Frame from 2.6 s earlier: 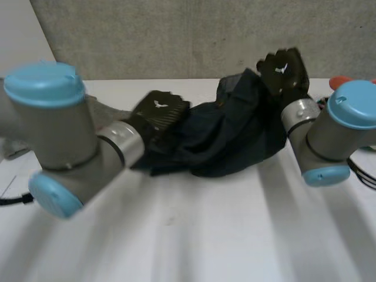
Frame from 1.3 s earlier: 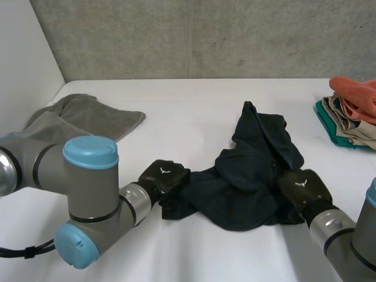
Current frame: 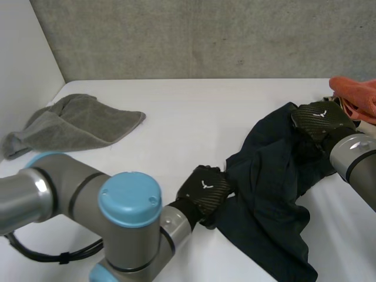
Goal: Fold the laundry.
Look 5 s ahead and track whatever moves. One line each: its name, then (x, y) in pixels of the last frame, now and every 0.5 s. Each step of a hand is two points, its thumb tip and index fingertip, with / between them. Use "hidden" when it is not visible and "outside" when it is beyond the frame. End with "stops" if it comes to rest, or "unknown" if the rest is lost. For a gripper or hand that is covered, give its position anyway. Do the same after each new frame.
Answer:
dark navy shorts: (271, 191) (253, 180) (223, 165) (222, 169) (223, 169) (234, 147) (219, 114) (220, 56) (205, 142) (208, 203) (209, 203)
left robot hand: (216, 222)/(229, 191) (204, 176)/(215, 159) (158, 135)/(170, 111) (147, 178)/(161, 149) (147, 215)/(157, 191) (138, 146)/(147, 119) (117, 63)/(122, 41) outside (137, 168)/(147, 149) (141, 241)/(159, 212) (161, 161)/(179, 130)
right robot hand: (300, 144)/(293, 120) (297, 156)/(290, 134) (286, 175)/(279, 152) (281, 182)/(272, 156) (280, 183)/(272, 157) (292, 144)/(282, 119) (303, 91)/(292, 73) outside (268, 167)/(259, 149) (290, 230)/(278, 212) (282, 219)/(269, 198)

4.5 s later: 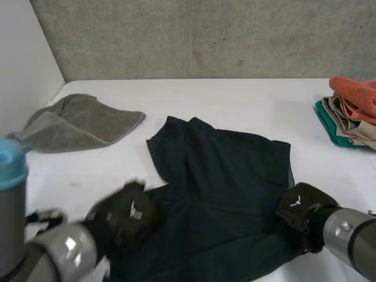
dark navy shorts: (209, 206) (209, 203) (207, 199) (205, 196) (204, 194) (204, 194) (212, 186) (219, 158) (220, 161) (220, 161) (206, 167)
left robot hand: (141, 244)/(160, 214) (163, 160)/(180, 131) (151, 155)/(161, 140) (127, 158)/(141, 123) (130, 202)/(145, 167) (145, 270)/(155, 251) (159, 179)/(170, 161) (167, 111)/(179, 79) (158, 124)/(174, 67) (155, 139)/(171, 81) (134, 116)/(145, 53)
right robot hand: (291, 232)/(278, 214) (282, 219)/(269, 197) (279, 209)/(266, 186) (271, 195)/(259, 173) (272, 189)/(261, 168) (280, 189)/(270, 169) (289, 182)/(280, 163) (291, 142)/(280, 117) (299, 159)/(284, 131) (288, 158)/(278, 135) (204, 151)/(180, 118)

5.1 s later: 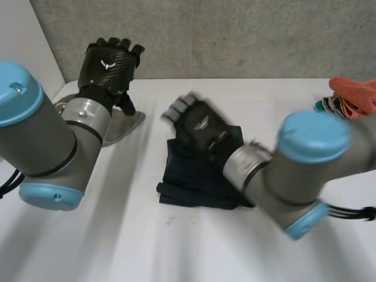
dark navy shorts: (203, 167) (202, 167) (202, 167) (201, 167) (222, 130) (338, 69) (362, 71) (358, 91) stops
grey towel: (73, 126) (73, 126) (73, 126) (73, 126) (73, 126) (73, 126) (73, 126) (73, 126) (75, 125) (92, 115) (136, 100)
left robot hand: (130, 113)/(140, 49) (157, 121)/(178, 58) (184, 129)/(216, 66) (211, 137)/(254, 75) (207, 123)/(254, 56) (214, 99)/(259, 16) (216, 74)/(256, 4) (217, 51)/(250, 0) (48, 95)/(55, 50) (84, 108)/(90, 90) (153, 45)/(162, 24)
right robot hand: (191, 150)/(164, 116) (200, 167)/(179, 133) (209, 185)/(194, 150) (219, 203)/(210, 167) (238, 129)/(229, 97) outside outside outside (293, 123)/(274, 61) (285, 178)/(263, 125) (288, 169)/(273, 115)

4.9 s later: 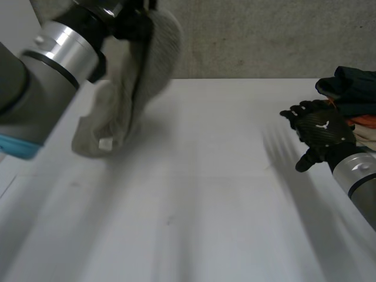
grey towel: (129, 87) (159, 132) (168, 98) (188, 105) (201, 90) (191, 58) (184, 138) (185, 140) (186, 157) (184, 182) (186, 122)
yellow and black reacher tool: hidden hidden hidden hidden hidden hidden hidden hidden hidden (330, 139) (329, 61)
left robot hand: (144, 32)/(153, 12) (177, 66)/(187, 47) (154, 2)/(163, 0) (103, 29)/(114, 25) (99, 69)/(106, 59) (95, 65)/(100, 59) (114, 160)/(121, 146) (103, 154)/(110, 141) (87, 171)/(97, 157) (79, 195)/(93, 178) (92, 98)/(97, 81)
right robot hand: (299, 168)/(282, 113) (238, 173)/(234, 124) (184, 167)/(194, 136) (272, 120)/(262, 102) (308, 65)/(297, 54) (304, 61)/(297, 55) (276, 154)/(266, 138) (278, 159)/(269, 142) (290, 176)/(276, 159) (304, 186)/(286, 170) (295, 99)/(287, 81)

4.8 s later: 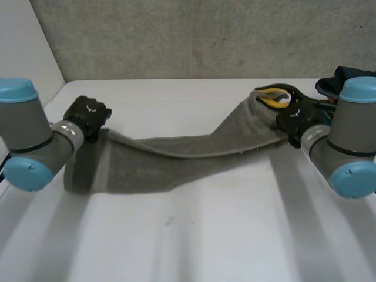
dark navy shorts: (358, 91) (358, 91) (354, 94) (350, 99) stops
grey towel: (179, 154) (197, 75) (194, 162) (194, 149) (198, 57) (197, 132) (196, 186) (191, 173) (189, 173) (256, 180) (201, 180)
yellow and black reacher tool: (300, 100) (372, 4) hidden hidden hidden hidden hidden hidden hidden hidden hidden
left robot hand: (100, 133)/(107, 119) (80, 47)/(81, 25) (84, 167)/(94, 148) (63, 163)/(78, 144) outside (97, 138)/(104, 121) (83, 186)/(96, 164) (103, 152)/(120, 110) (103, 151)/(119, 99) (98, 146)/(115, 90) (102, 147)/(118, 89)
right robot hand: (288, 137)/(277, 123) (307, 42)/(301, 18) (305, 169)/(290, 150) (328, 169)/(307, 150) outside (296, 134)/(287, 116) (312, 176)/(296, 156) (287, 145)/(272, 110) (305, 177)/(298, 160) outside (167, 164)/(152, 153)

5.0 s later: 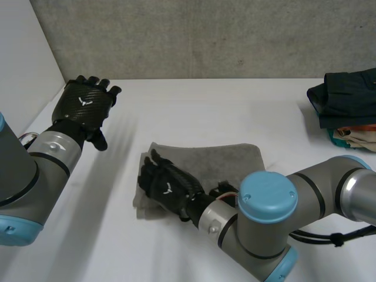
dark navy shorts: (350, 99) (350, 99) (350, 99) (350, 99) (350, 99) (350, 99) (350, 101) (349, 104) (348, 107) stops
grey towel: (201, 180) (194, 183) (188, 185) (186, 186) (184, 187) (182, 187) (232, 161) (294, 129) (355, 97) (369, 92) (370, 92)
left robot hand: (102, 147)/(118, 89) (111, 144)/(128, 84) (123, 140)/(141, 80) (144, 136)/(166, 76) (166, 133)/(192, 72) (196, 147)/(241, 87) (206, 142)/(255, 78) (210, 132)/(260, 62) (214, 121)/(264, 46) (167, 132)/(206, 60) (106, 148)/(132, 82)
right robot hand: (167, 164)/(152, 153) (167, 173)/(150, 160) (171, 181)/(151, 165) (190, 190)/(168, 157) (209, 199)/(185, 150) (201, 212)/(178, 166) outside outside outside outside outside

